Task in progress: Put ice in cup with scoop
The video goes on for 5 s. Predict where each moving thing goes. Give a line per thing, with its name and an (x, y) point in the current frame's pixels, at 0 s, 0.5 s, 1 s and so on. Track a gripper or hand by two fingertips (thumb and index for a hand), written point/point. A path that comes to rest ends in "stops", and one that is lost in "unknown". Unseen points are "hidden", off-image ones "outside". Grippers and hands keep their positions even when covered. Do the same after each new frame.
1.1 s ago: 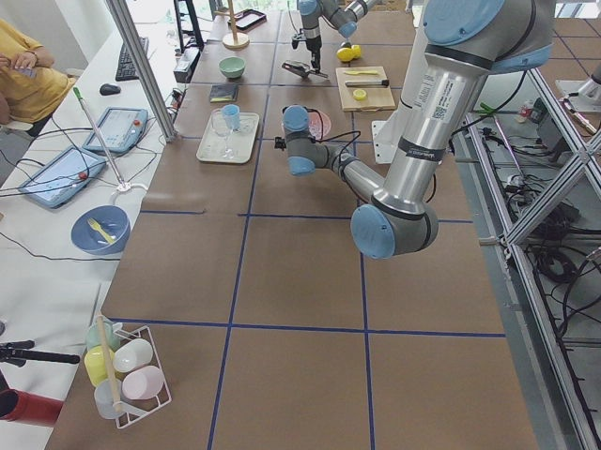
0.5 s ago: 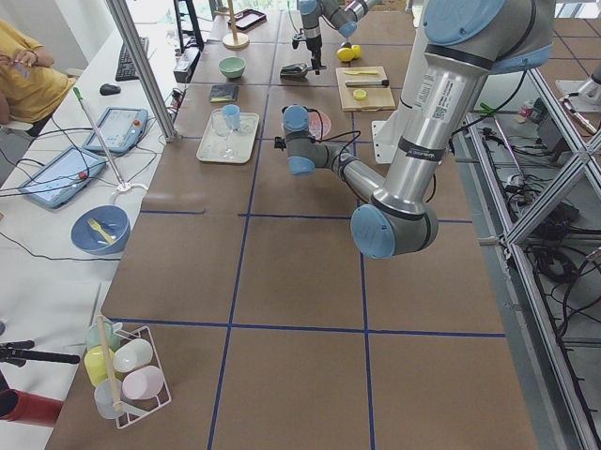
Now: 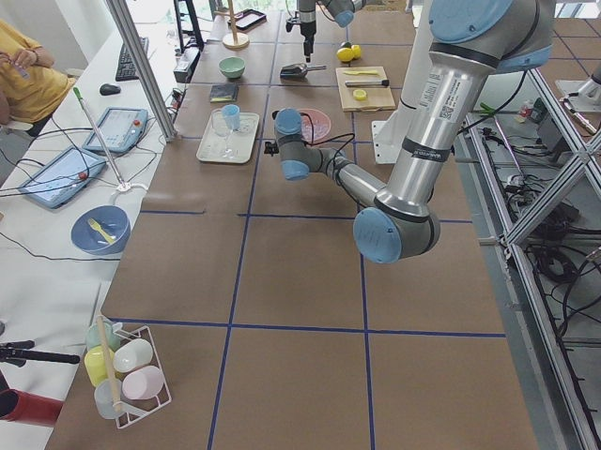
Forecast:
hand on the left: (11, 58)/(17, 64) (11, 58)/(16, 64) (10, 56)/(14, 61) (9, 54)/(13, 60) (8, 53)/(11, 58) (8, 53)/(12, 59) (8, 53)/(12, 59) (9, 57)/(15, 63) (10, 61)/(18, 67) (12, 64)/(22, 70) (22, 64)/(30, 70)
robot's left gripper: (273, 154)/(296, 154) (229, 182)/(255, 185) (180, 230)/(210, 241) (179, 277)/(212, 270) (202, 303)/(227, 280) (231, 304)/(246, 274) (257, 306)/(267, 274) (258, 305)/(268, 273) (246, 316)/(258, 285) stops
robot's right gripper: (312, 63)/(314, 55) (305, 46)/(306, 37) (304, 41)/(305, 33) (302, 39)/(303, 30) (299, 36)/(299, 27) (294, 33)/(294, 24) (292, 26)/(292, 19) (290, 18)/(289, 11) stops

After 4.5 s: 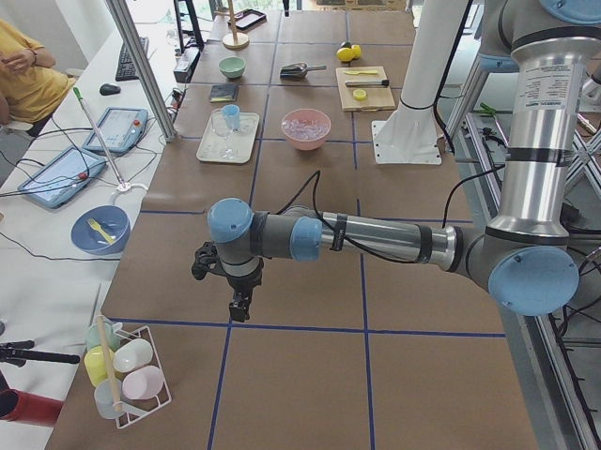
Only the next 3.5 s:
hand on the left: (12, 64)/(22, 70) (23, 64)/(31, 70) (33, 64)/(39, 70) (47, 66)/(53, 71) (68, 72)/(75, 77) (71, 64)/(77, 70) (80, 64)/(86, 70) (86, 66)/(92, 70)
hand on the right: (9, 55)/(3, 62) (23, 58)/(18, 65) (36, 60)/(33, 68) (52, 64)/(51, 72) (70, 69)/(71, 75) (75, 65)/(74, 73) (81, 63)/(83, 70) (84, 63)/(88, 68)
robot's left gripper: (246, 316)/(258, 285) (250, 319)/(260, 287) (259, 319)/(266, 287) (260, 321)/(266, 288) (259, 323)/(265, 290) (256, 320)/(262, 287) stops

